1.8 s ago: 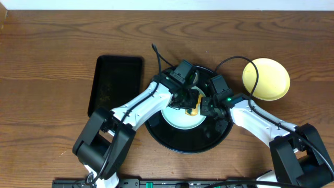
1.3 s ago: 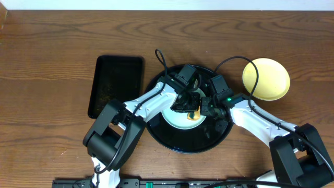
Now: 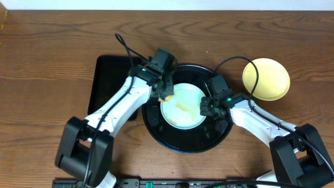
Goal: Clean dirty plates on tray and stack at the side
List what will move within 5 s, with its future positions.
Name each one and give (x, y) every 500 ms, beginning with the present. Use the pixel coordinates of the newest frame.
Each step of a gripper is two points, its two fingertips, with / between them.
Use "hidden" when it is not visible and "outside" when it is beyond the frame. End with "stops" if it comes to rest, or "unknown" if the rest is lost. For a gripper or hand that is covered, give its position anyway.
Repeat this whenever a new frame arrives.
yellow and green sponge: (166, 94) (183, 105) (177, 103) (164, 95) (143, 89) (127, 86) stops
pale mint plate: (183, 106) (184, 107) (183, 107) (182, 108) (184, 108) (188, 106) (193, 101) (198, 96) (201, 92) stops
robot's left gripper: (163, 90)/(164, 90) (187, 106)/(188, 106) (171, 97)/(172, 97) (159, 93)/(160, 93) (135, 82)/(136, 82) (121, 83)/(122, 83) stops
robot's right gripper: (207, 108)/(207, 108) (207, 108)/(207, 108) (207, 108)/(207, 108) (205, 109)/(205, 109) (207, 109)/(211, 109) (206, 110)/(206, 110) (209, 94)/(209, 94) (218, 81)/(218, 81) (220, 74)/(220, 74) (222, 84)/(226, 84) (222, 97)/(225, 97)

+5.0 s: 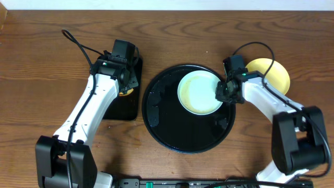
pale mint plate: (201, 92) (198, 92) (204, 83) (199, 80) (196, 77) (195, 74) (218, 62) (265, 68) (265, 77) stops
robot's left gripper: (121, 84)/(122, 83) (121, 84)/(122, 83) (121, 84)/(122, 83) (121, 84)/(122, 83) (121, 83)/(122, 83) (121, 83)/(122, 83) (122, 82)/(123, 81) (122, 81)/(123, 81) (122, 81)/(123, 81) (122, 79)/(123, 79) (122, 91)/(122, 90)
robot's right gripper: (222, 97)/(225, 97) (221, 94)/(221, 94) (227, 77)/(227, 77) (219, 68)/(219, 68) (205, 66)/(205, 66) (209, 64)/(209, 64) (240, 57)/(240, 57) (294, 67)/(294, 67) (290, 73)/(300, 77) (257, 83)/(269, 87) (247, 84)/(259, 87)

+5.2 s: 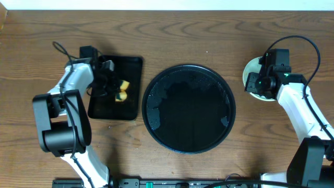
yellow and green sponge: (122, 91) (123, 92) (123, 92) (124, 92) (120, 88) (120, 89) hidden hidden hidden hidden (116, 86)
black rectangular tray: (116, 87) (110, 89) (108, 88) stops
robot's left gripper: (117, 92)/(117, 92) (113, 93)/(114, 93) (135, 91)/(136, 91) (121, 90)/(122, 90) (111, 80)/(119, 79) (117, 86)/(123, 85) (126, 94)/(129, 94) (114, 96)/(117, 96) (116, 96)/(120, 95) (107, 90)/(125, 87) (100, 102)/(121, 99)
robot's right gripper: (247, 84)/(259, 87) (247, 84)/(259, 87) (247, 84)/(258, 87) (247, 85)/(258, 87) (247, 85)/(258, 88) (247, 85)/(258, 88) (247, 85)/(258, 88) (247, 85)/(259, 88) (247, 85)/(259, 88) (234, 86)/(258, 89) (242, 86)/(268, 89)

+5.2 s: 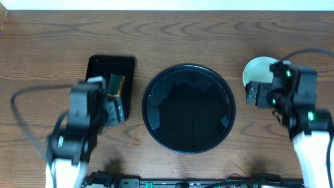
robot's left gripper: (95, 108)/(119, 104) (86, 120)/(112, 117) (86, 120)/(112, 117) (86, 120)/(112, 117) (87, 120)/(112, 117) (87, 120)/(113, 117) (87, 120)/(113, 117) (87, 120)/(113, 117) (88, 120)/(114, 117) (96, 112)/(118, 110) (93, 105)/(117, 104)
robot's right gripper: (247, 87)/(275, 89) (250, 108)/(280, 111) (249, 113)/(279, 116) (253, 108)/(283, 110) (249, 104)/(280, 102) (240, 109)/(269, 105) stops

